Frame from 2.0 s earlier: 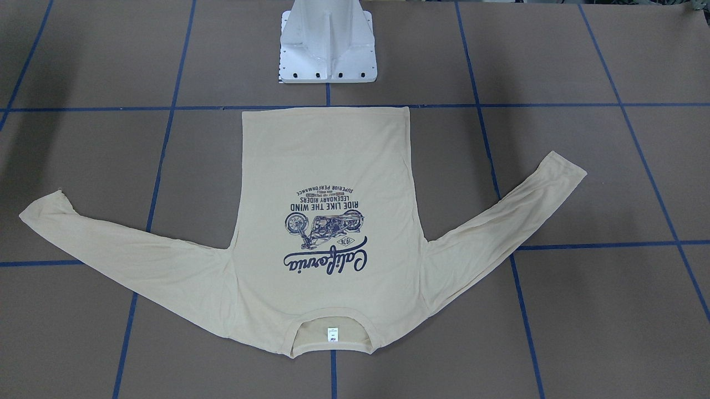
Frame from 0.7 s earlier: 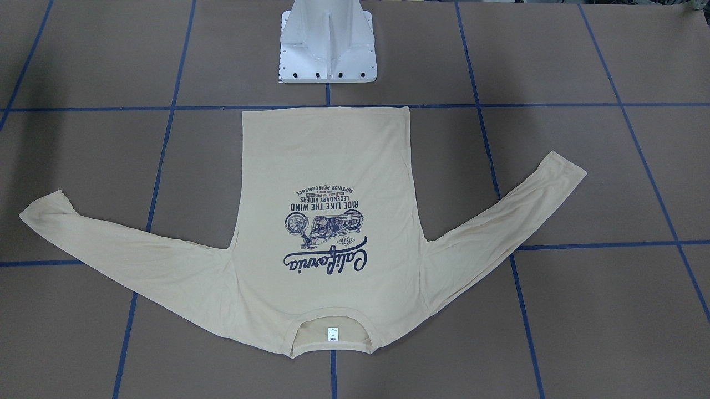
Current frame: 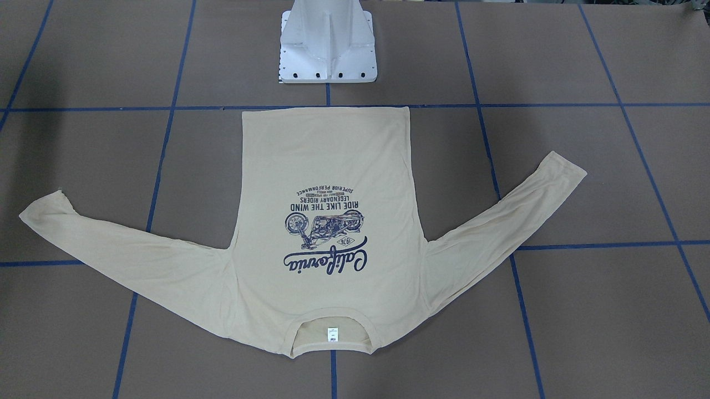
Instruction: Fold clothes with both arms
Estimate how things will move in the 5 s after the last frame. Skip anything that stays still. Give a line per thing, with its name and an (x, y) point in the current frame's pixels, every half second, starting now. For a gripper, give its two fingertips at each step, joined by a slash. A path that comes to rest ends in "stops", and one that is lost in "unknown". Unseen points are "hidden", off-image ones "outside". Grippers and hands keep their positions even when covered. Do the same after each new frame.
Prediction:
cream long-sleeve printed shirt: (321, 235) (321, 235) (321, 235) (321, 235) (321, 235) (321, 235) (321, 235) (321, 235) (322, 235) (327, 236) (336, 235)
robot's right gripper: outside outside (23, 188)/outside (40, 206)/(6, 210) (43, 211)/(15, 214) (42, 214)/(16, 216) (43, 220)/(20, 222) (33, 221)/(32, 222) (44, 219)/(43, 219) (90, 230)/(88, 230) (205, 244)/(204, 244)

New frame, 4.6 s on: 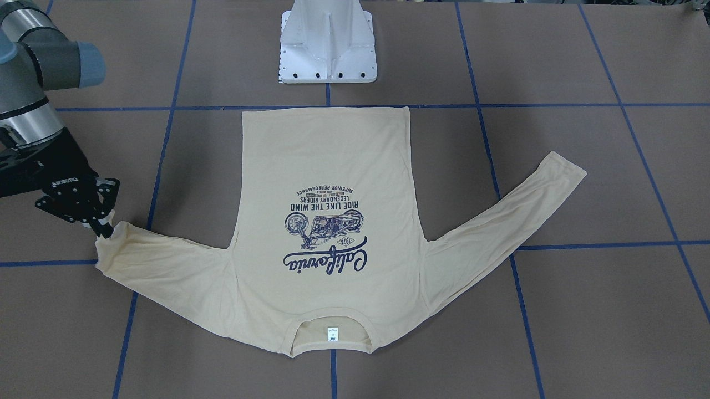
cream long-sleeve printed shirt: (328, 236) (338, 234) (347, 233) stops
robot's left gripper: outside outside outside outside outside outside outside (696, 166)/(647, 149) (643, 173)/(602, 161) (613, 179)/(577, 170) (594, 179)/(563, 172)
robot's right gripper: (109, 235)/(107, 236) (232, 245)/(230, 245) (360, 257)/(359, 257) (420, 246)/(419, 245) (448, 240)/(436, 238) (477, 230)/(429, 222) (391, 235)/(339, 229) (212, 225)/(153, 230) (27, 190)/outside outside outside

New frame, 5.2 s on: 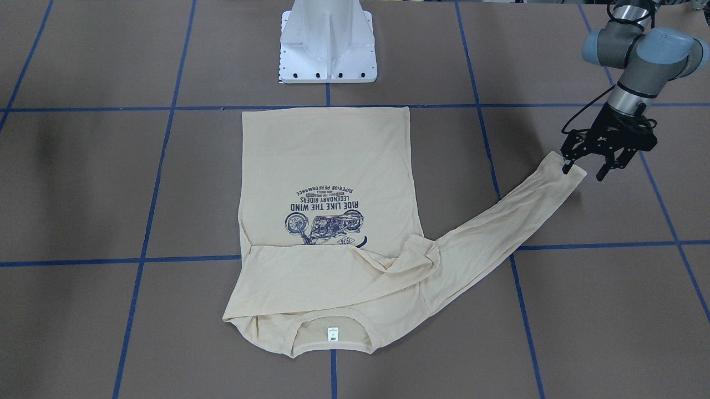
cream long-sleeve printed shirt: (352, 231) (352, 231) (352, 231) (351, 231) (351, 231) (348, 231) (343, 232) (338, 233) stops
robot's left gripper: (590, 179)/(561, 172) (588, 178)/(562, 173) (589, 179)/(563, 173) (580, 177)/(566, 174) (566, 170)/(565, 169) (539, 161)/(539, 161) (468, 169)/(467, 168) (386, 193)/(386, 193) (296, 238)/(296, 238) (263, 246)/(257, 247) (251, 231)/(214, 238)

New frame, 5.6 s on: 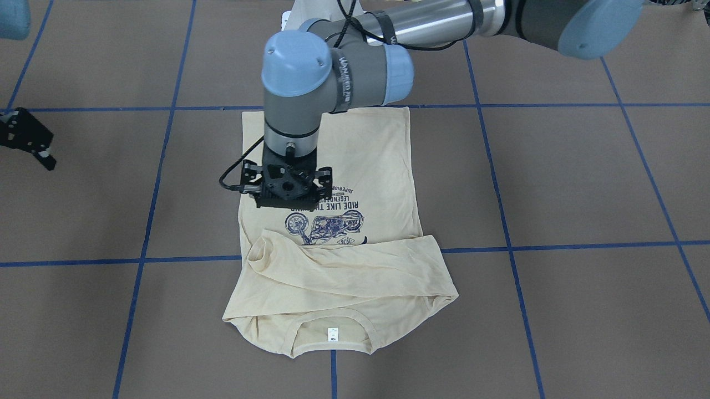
robot's left gripper: (300, 210)/(252, 207) (408, 162)/(365, 152) (444, 133)/(406, 124) (437, 120)/(403, 116) (426, 112)/(397, 109) (417, 109)/(393, 106) (413, 109)/(393, 107) (411, 112)/(393, 110) (405, 112)/(400, 111) stops
robot's right gripper: (54, 167)/outside (167, 133)/(122, 139) (223, 113)/(183, 115) (232, 110)/(193, 111) (232, 110)/(193, 112) (232, 110)/(193, 112) (232, 111)/(193, 112) (232, 111)/(193, 113) (232, 112)/(193, 114) (239, 113)/(201, 114) (263, 120)/(228, 120)

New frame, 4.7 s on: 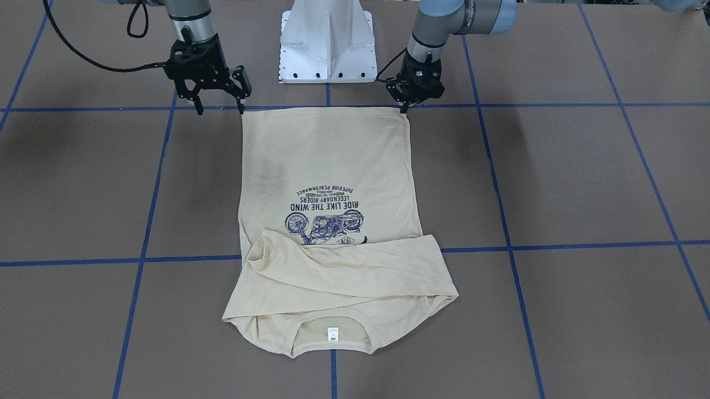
cream long-sleeve printed shirt: (333, 234) (333, 234) (333, 234) (333, 234) (333, 234) (333, 234) (333, 234) (333, 233) (332, 227) (328, 158) (327, 134)
robot's left gripper: (402, 111)/(402, 111) (402, 110)/(401, 110) (402, 110)/(402, 110) (402, 110)/(401, 110) (401, 110)/(401, 110) (400, 109)/(400, 109) (400, 109)/(400, 109) (397, 108)/(397, 108) (394, 94)/(394, 94) (403, 23)/(403, 23) outside
robot's right gripper: (253, 118)/(216, 118) (265, 120)/(233, 119) (259, 120)/(237, 119) (258, 119)/(237, 119) (258, 118)/(238, 118) (255, 119)/(241, 118) (252, 119)/(238, 118) (247, 119)/(247, 119) (250, 102)/(250, 102) (237, 18)/(237, 18) (235, 11)/(234, 11)

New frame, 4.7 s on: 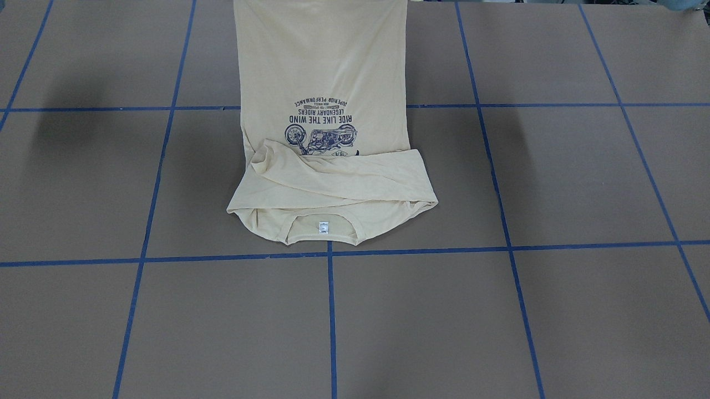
cream long-sleeve printed shirt: (326, 120) (328, 148) (330, 174) (331, 181) stops
robot's left gripper: outside (402, 36)/(402, 36) (412, 96)/(411, 96) (433, 123)/(433, 123) (425, 169)/(425, 169) (425, 200)/(424, 200) (444, 192)/(415, 188) (457, 163)/(418, 157) (433, 138)/(399, 134) (420, 136)/(399, 134) (416, 134)/(397, 132)
robot's right gripper: outside (247, 59)/(246, 59) (246, 129)/(246, 129) (233, 160)/(232, 160) (242, 196)/(242, 196) (252, 216)/(246, 216) (254, 210)/(220, 209) (224, 199)/(179, 201) (197, 192)/(151, 194) stops

